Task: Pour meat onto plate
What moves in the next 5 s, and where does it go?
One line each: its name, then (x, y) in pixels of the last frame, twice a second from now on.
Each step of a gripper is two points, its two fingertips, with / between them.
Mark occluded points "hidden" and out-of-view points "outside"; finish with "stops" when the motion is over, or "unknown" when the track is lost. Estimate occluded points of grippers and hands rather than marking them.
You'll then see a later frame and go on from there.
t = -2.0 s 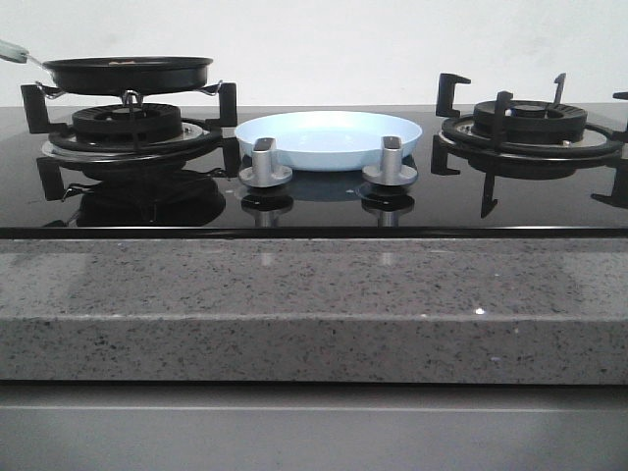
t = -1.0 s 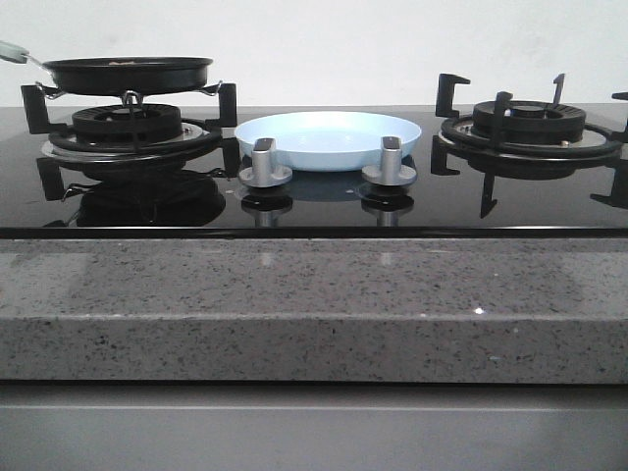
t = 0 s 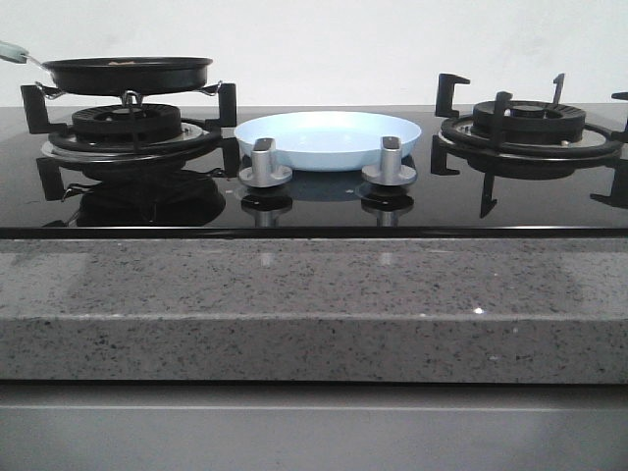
robot's right gripper: outside outside outside outside outside outside outside outside/(487, 14) (404, 78)/(435, 90) (396, 123)/(426, 133) (407, 118)/(409, 118)

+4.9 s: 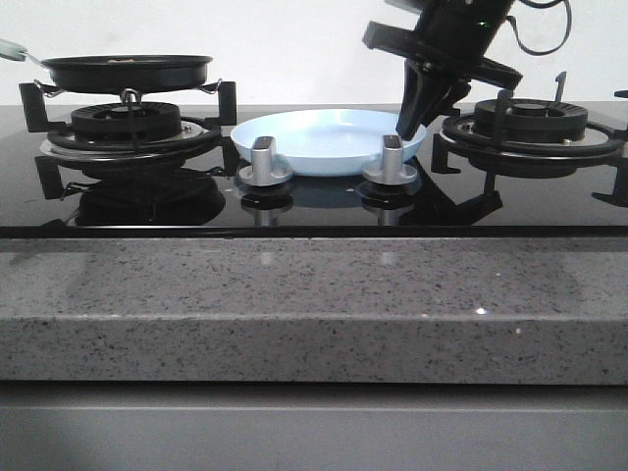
light blue plate: (329, 142) (326, 90) (321, 89) (317, 129) (314, 124) stops
robot's left gripper: outside outside outside outside outside outside outside outside outside outside outside/(9, 25)
robot's right gripper: (408, 124)/(410, 124) (411, 73)/(413, 73) (436, 75)/(438, 76) (425, 104)/(427, 104) (424, 98)/(426, 99) stops

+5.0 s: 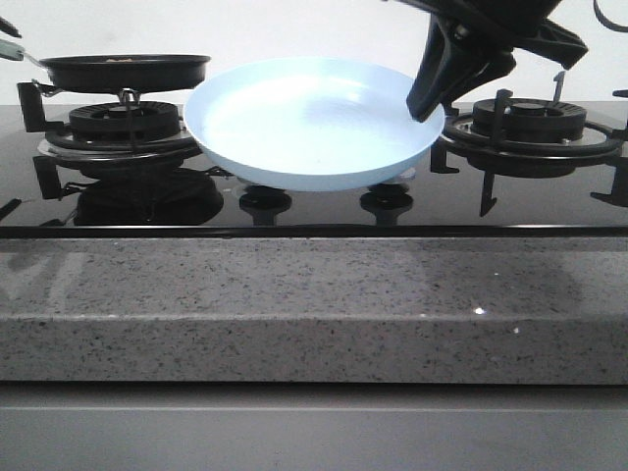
black frying pan: (127, 75) (126, 74) (124, 74) (118, 70) (116, 17) (198, 4) (257, 16) (268, 1) (274, 6) (280, 12) (259, 0)
brown meat slices: (124, 71) (123, 70) (122, 70) (117, 67) (119, 12) hidden (278, 32) (279, 35) (285, 78) (290, 120) (293, 134)
robot's left gripper: outside/(9, 25) outside/(9, 32) (4, 42)/(8, 28) outside outside outside outside outside outside outside outside

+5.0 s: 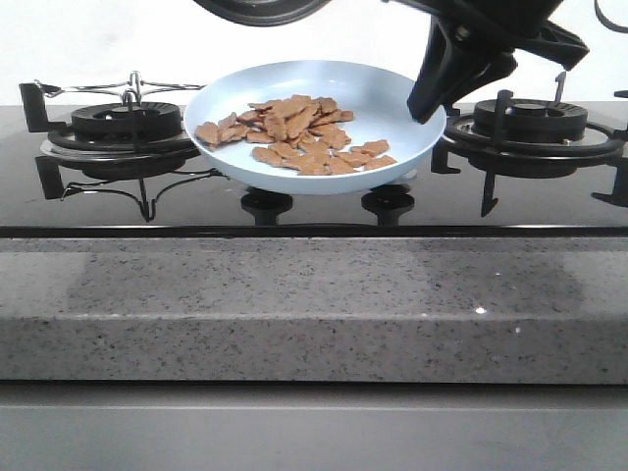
black frying pan: (259, 0) hidden hidden (110, 27) (113, 49) (112, 62) (121, 69) (124, 73) stops
robot's left gripper: outside outside outside outside outside outside (3, 32)/(5, 19) (6, 46)/outside (14, 58)/(22, 1) (13, 47)/outside outside

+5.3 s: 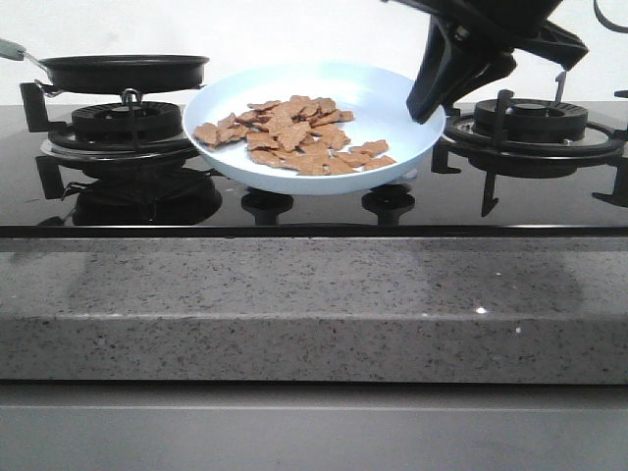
light blue plate: (314, 129) (314, 129) (314, 129) (314, 129) (314, 129) (329, 74) (334, 70) (327, 126) (332, 137) (331, 144) (331, 144)
brown meat slices: (293, 136) (293, 136) (293, 136) (293, 136) (293, 136) (306, 79) (312, 72) (307, 127) (313, 137) (314, 144) (314, 144)
robot's right gripper: (424, 98)/(427, 99) (425, 99)/(427, 100) (425, 100)/(427, 101) (425, 100)/(427, 101) (425, 100)/(427, 101) (431, 46)/(434, 47) (417, 58)/(419, 59) (408, 112)/(410, 113) (409, 115)/(421, 120) (414, 72)/(424, 76) (454, 18)/(454, 18)

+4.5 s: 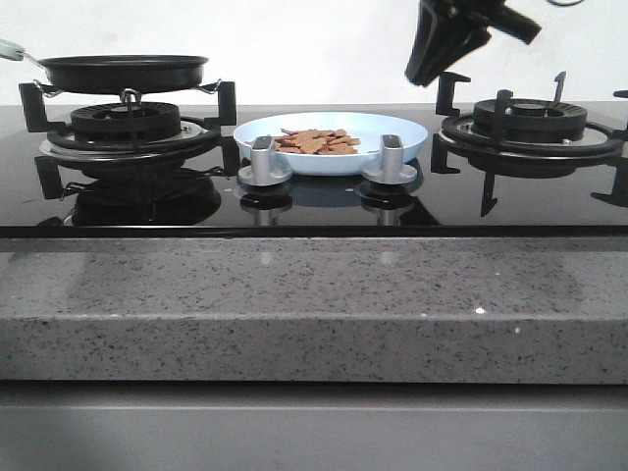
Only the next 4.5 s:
robot's right gripper: (414, 72)/(424, 76) (454, 18)/(454, 18) outside outside outside stops

